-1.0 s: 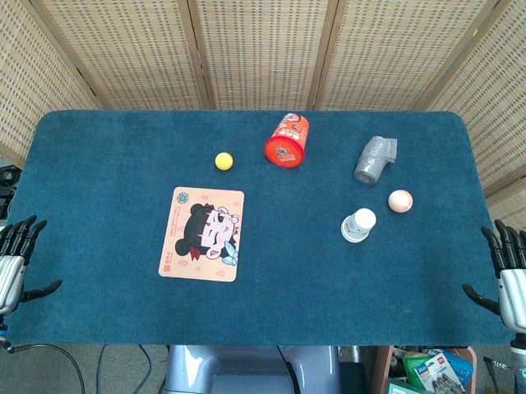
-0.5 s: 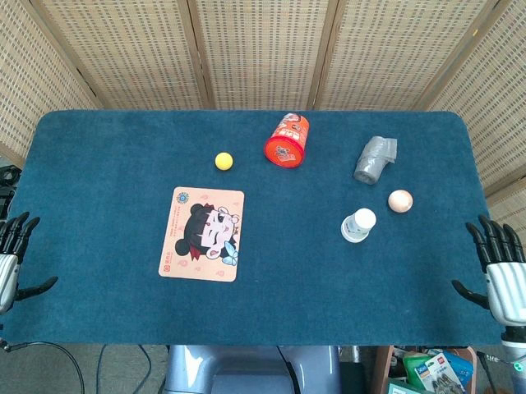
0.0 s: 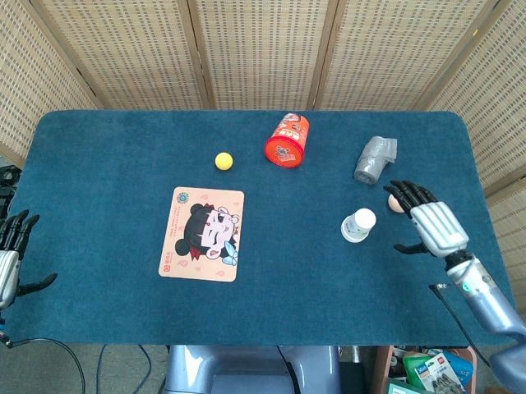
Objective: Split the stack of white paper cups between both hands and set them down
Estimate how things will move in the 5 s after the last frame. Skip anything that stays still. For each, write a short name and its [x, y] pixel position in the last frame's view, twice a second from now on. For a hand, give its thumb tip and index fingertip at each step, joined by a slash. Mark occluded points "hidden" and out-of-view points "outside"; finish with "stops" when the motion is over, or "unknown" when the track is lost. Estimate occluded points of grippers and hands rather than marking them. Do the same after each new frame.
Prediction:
white paper cup: [358, 225] [358, 225] [358, 225] [353, 225] [314, 222] [279, 216] [263, 212] [260, 213] [259, 214] [262, 213] [265, 211]
white paper cup: [358, 227] [358, 227] [358, 227] [351, 228] [309, 224] [274, 218] [257, 214] [253, 215] [252, 217] [255, 215] [259, 213]
left hand: [56, 275]/[39, 216] [56, 274]/[39, 215] [56, 273]/[39, 215] [58, 272]/[41, 214] [65, 259]/[46, 201] [120, 220]/[122, 172] [162, 210]/[178, 171] [207, 216]/[223, 188] [223, 217]/[239, 192] [231, 213]/[242, 197] [235, 211]/[242, 201]
right hand: [394, 246]/[385, 187] [368, 238]/[356, 190] [362, 237]/[349, 198] [355, 234]/[352, 210] [320, 230]/[319, 203] [286, 222]/[289, 196] [270, 216]/[275, 192] [267, 216]/[271, 194] [266, 217]/[271, 195] [270, 217]/[274, 195] [273, 216]/[278, 194]

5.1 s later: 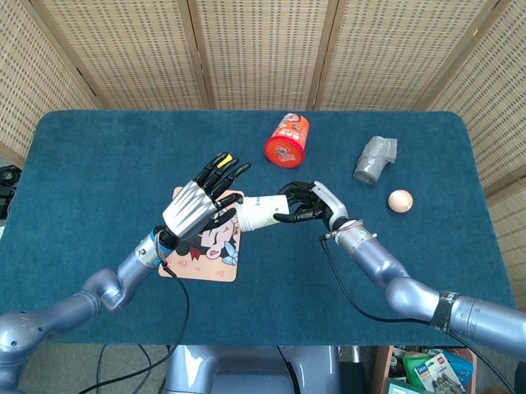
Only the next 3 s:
white paper cup: [265, 211] [270, 211] [271, 211] [284, 207] [315, 201] [340, 214] [352, 223]
white paper cup: [260, 213] [264, 212] [262, 212] [243, 210] [172, 209] [135, 218] [134, 226]
left hand: [235, 210]/[242, 201] [240, 209]/[247, 203] [241, 211]/[248, 203] [225, 206]/[232, 198] [166, 197]/[171, 190] [134, 206]/[141, 198] [134, 216]/[151, 190]
right hand: [274, 216]/[279, 194] [278, 218]/[280, 195] [279, 215]/[283, 194] [290, 212]/[295, 191] [321, 207]/[325, 186] [344, 223]/[344, 199] [363, 234]/[348, 194]

